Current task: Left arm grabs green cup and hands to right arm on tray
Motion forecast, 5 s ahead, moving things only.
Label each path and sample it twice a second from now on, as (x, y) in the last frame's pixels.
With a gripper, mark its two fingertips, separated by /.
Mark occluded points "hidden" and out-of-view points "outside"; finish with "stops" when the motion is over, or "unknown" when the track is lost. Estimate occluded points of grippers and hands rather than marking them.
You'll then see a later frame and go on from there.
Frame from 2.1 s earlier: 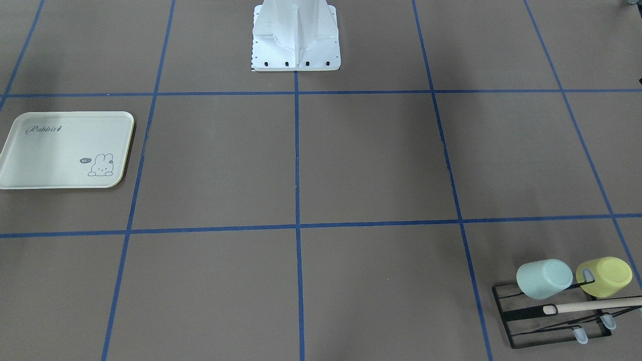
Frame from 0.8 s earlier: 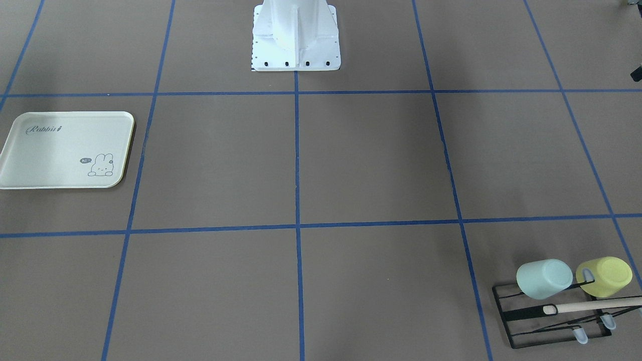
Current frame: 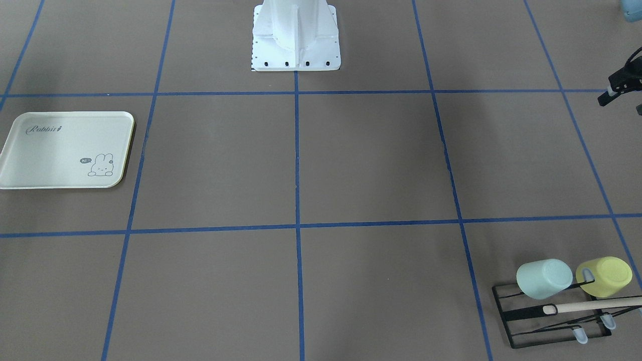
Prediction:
pale green cup: (545, 279) (545, 279) (545, 279) (545, 279) (545, 279) (545, 279) (545, 279) (545, 279) (550, 273) (563, 258) (568, 240)
robot's left gripper: (636, 113)/(600, 104) (606, 156)/(565, 152) (581, 204)/(539, 202) (572, 233)/(531, 232) (567, 251)/(527, 250) (566, 259)/(524, 260) (567, 268)/(525, 269) (568, 274)/(526, 275) (562, 276)/(528, 277) (589, 278)/(556, 279) (596, 232)/(561, 233)

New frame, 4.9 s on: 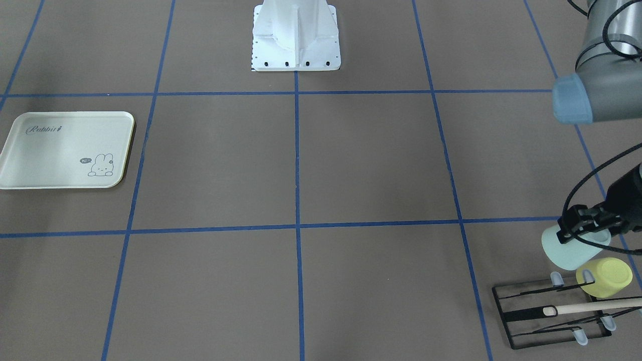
pale green cup: (575, 245) (517, 206) (388, 153) (322, 106) (284, 64) (304, 36) (314, 20) (312, 13) (307, 8) (301, 3) (295, 1)
robot's left gripper: (597, 239)/(562, 240) (547, 199)/(515, 201) (406, 146)/(378, 148) (317, 101)/(292, 97) (298, 59)/(283, 49) (315, 32)/(311, 21) (320, 15)/(318, 4) (316, 3)/outside outside outside outside
robot's right gripper: outside outside (87, 162)/(52, 170) (167, 141)/(139, 150) (187, 101)/(169, 118) (209, 58)/(204, 82) (237, 27)/(236, 58) (261, 6)/(263, 39) (265, 0)/(268, 31) stops

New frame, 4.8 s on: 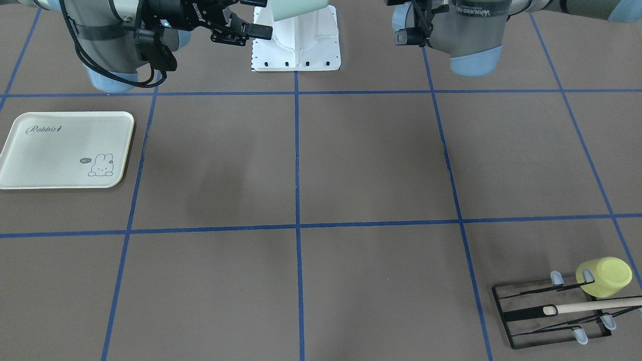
pale green cup: (298, 1) (292, 0) (289, 0) (283, 4) (264, 24) (244, 44) (205, 71) (129, 109) (54, 146) (38, 148) (36, 142)
robot's left gripper: outside outside outside outside outside outside (378, 34)/(387, 19) (428, 69)/(433, 58) (517, 104)/(515, 94) (584, 123)/(571, 118) (640, 135)/(611, 133)
robot's right gripper: outside/(269, 32) outside/(270, 25) outside/(272, 18) outside/(274, 5) outside (250, 16)/(250, 18) (196, 95)/(195, 96) (103, 141)/(103, 142) (29, 155)/(28, 155) (16, 145)/(15, 145) (12, 134)/(11, 134)

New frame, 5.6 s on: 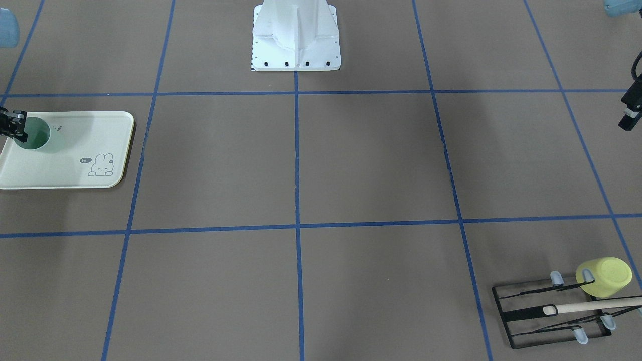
pale green cup: (33, 133) (42, 137) (48, 139) stops
robot's left gripper: outside/(626, 129) outside/(624, 126) outside/(622, 122) outside/(618, 121) outside/(609, 112) outside/(627, 105) outside stops
robot's right gripper: (23, 137)/(21, 137) (36, 143)/(31, 144) (46, 138)/(18, 142) (4, 117)/outside outside outside outside outside outside outside outside

